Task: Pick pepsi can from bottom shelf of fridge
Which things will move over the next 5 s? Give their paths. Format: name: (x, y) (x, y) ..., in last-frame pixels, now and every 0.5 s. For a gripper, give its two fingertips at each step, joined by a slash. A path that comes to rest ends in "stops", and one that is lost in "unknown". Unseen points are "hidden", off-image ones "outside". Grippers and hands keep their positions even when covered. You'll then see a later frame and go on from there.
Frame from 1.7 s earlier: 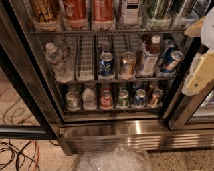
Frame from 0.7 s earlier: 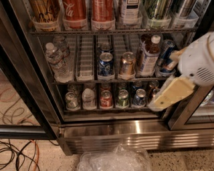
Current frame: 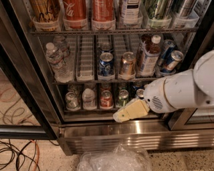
robot gripper: (114, 118)/(145, 87) (115, 113)/(146, 83) (113, 112)/(146, 84) (105, 129)/(140, 110) (102, 133)/(138, 119) (102, 130)/(138, 120) (102, 134)/(138, 123) (101, 140)/(137, 127) (102, 138)/(138, 126) (105, 134)/(140, 124) (108, 129)/(143, 120)

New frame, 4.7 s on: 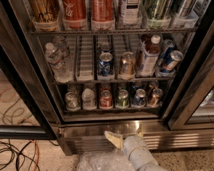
robot gripper: (105, 133)/(140, 124) (109, 128)/(144, 119) (113, 122)/(147, 114) (116, 117)/(150, 110) (120, 113)/(154, 109) (126, 109)/(157, 106) (134, 105)/(151, 103) (137, 102)/(149, 101) (137, 101)/(149, 101) stops

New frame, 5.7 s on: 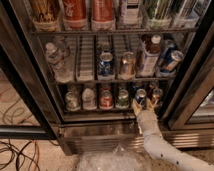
blue pepsi can: (140, 98) (140, 98) (140, 98) (140, 98) (140, 98) (141, 99) (142, 99) (141, 100) (142, 101) (143, 105) (144, 110)
blue pepsi can: (136, 88) (136, 88) (136, 88) (136, 88) (136, 88) (137, 89) (137, 90) (137, 92) (138, 96) (138, 98) (138, 98)
robot gripper: (134, 99)/(148, 98) (133, 98)/(148, 97) (133, 96)/(148, 96) (133, 96)/(148, 96) (133, 96)/(149, 96) (134, 96)/(150, 96) (134, 96)/(150, 96) (133, 98)/(150, 98) (134, 99)/(151, 99) (135, 104)/(154, 104) (135, 109)/(157, 109)

